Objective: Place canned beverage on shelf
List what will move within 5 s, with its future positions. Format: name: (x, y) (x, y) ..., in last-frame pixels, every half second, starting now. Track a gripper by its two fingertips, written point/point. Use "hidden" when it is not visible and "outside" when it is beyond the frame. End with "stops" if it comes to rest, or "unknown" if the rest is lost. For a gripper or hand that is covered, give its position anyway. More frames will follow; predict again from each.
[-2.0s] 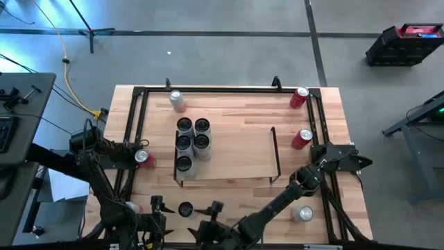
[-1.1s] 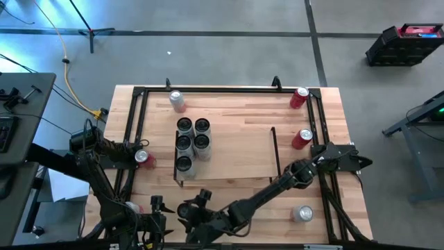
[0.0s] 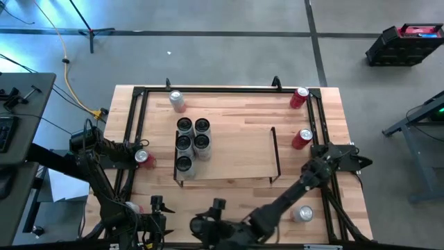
silver can with black lid: (198, 226) (203, 195) (210, 181) (213, 180) (206, 173) (202, 170) (201, 168) (202, 167) stops
robot's right gripper: (191, 231)/(194, 214) (199, 203)/(204, 186) (208, 181)/(213, 165) (207, 179)/(214, 164) (199, 171)/(207, 158) (194, 170)/(203, 157) (194, 168)/(203, 155) (195, 168)/(204, 154) (195, 169)/(205, 153) (210, 175)/(219, 157) (213, 162)/(224, 147)

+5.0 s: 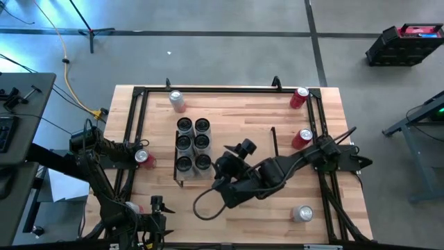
robot's right gripper: (213, 162)/(224, 147) (212, 159)/(223, 144) (214, 175)/(224, 159) (210, 193)/(219, 176) (201, 215)/(202, 201) (196, 183)/(197, 177) (193, 177)/(192, 171) (193, 179)/(192, 173) (199, 195)/(202, 184) (204, 188)/(208, 176) (203, 183)/(207, 171)

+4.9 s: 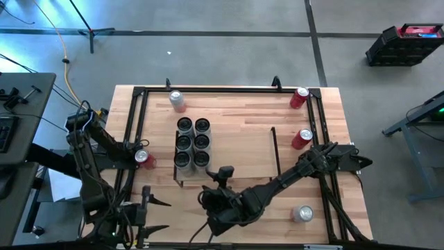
robot's left gripper: (171, 207)/(169, 226) (171, 206)/(170, 225) (171, 205)/(170, 224) (167, 182)/(167, 201) (166, 169)/(167, 188) (157, 145)/(159, 164) (159, 123)/(165, 139) (163, 126)/(170, 142) (166, 127)/(172, 143) (168, 127)/(174, 143) (169, 132)/(175, 149)
robot's right gripper: (203, 185)/(207, 172) (203, 183)/(207, 170) (202, 185)/(206, 172) (205, 192)/(208, 178) (194, 164)/(195, 148) (194, 145)/(194, 130) (194, 131)/(196, 117) (199, 150)/(199, 135) (200, 140)/(201, 126) (201, 127)/(204, 113) (199, 125)/(202, 111)

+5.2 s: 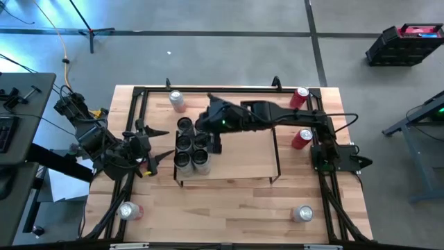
robot's left gripper: (170, 133)/(175, 150) (170, 133)/(175, 150) (171, 136)/(175, 153) (171, 136)/(175, 153) (171, 136)/(175, 153) (171, 136)/(175, 153) (177, 140)/(179, 158) (178, 146)/(179, 165) (175, 144)/(177, 162) (181, 140)/(184, 158) (183, 144)/(186, 161)
robot's right gripper: (197, 134)/(198, 120) (198, 150)/(198, 136) (199, 152)/(199, 138) (200, 152)/(200, 138) (200, 154)/(200, 139) (200, 157)/(199, 142) (188, 154)/(189, 138) (181, 156)/(181, 140) (188, 150)/(189, 135) (196, 155)/(199, 139) (197, 156)/(200, 140)

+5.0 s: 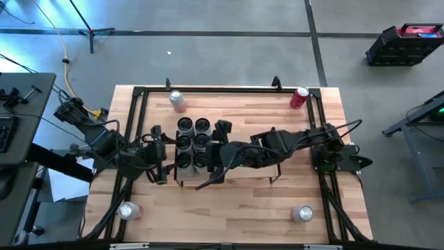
robot's left gripper: (183, 144)/(186, 161) (183, 146)/(183, 164) (181, 145)/(181, 163) (183, 144)/(183, 162) (180, 123)/(184, 140) stops
robot's right gripper: (197, 156)/(200, 140) (198, 157)/(201, 141) (199, 157)/(202, 141) (199, 147)/(203, 132) (201, 140)/(205, 126) (202, 137)/(205, 123) (200, 138)/(204, 124) (200, 140)/(203, 125) (197, 153)/(198, 138) (200, 157)/(201, 142) (199, 158)/(200, 143)

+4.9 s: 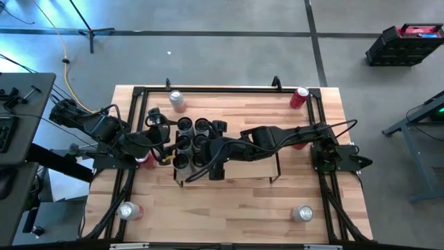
robot's left gripper: (181, 124)/(185, 141) (181, 124)/(185, 141) (183, 125)/(186, 142) (182, 123)/(185, 140) (182, 125)/(185, 141) (181, 123)/(184, 140) (181, 122)/(184, 140) (180, 133)/(181, 151) (170, 139)/(168, 158) (171, 137)/(172, 156) (175, 141)/(176, 160)
robot's right gripper: (199, 158)/(200, 143) (199, 157)/(200, 142) (199, 156)/(200, 140) (199, 156)/(201, 141) (200, 156)/(201, 141) (200, 156)/(201, 140) (212, 148)/(214, 132) (251, 129)/(259, 115) (288, 129)/(298, 122) (300, 136)/(315, 129) (297, 134)/(313, 131)

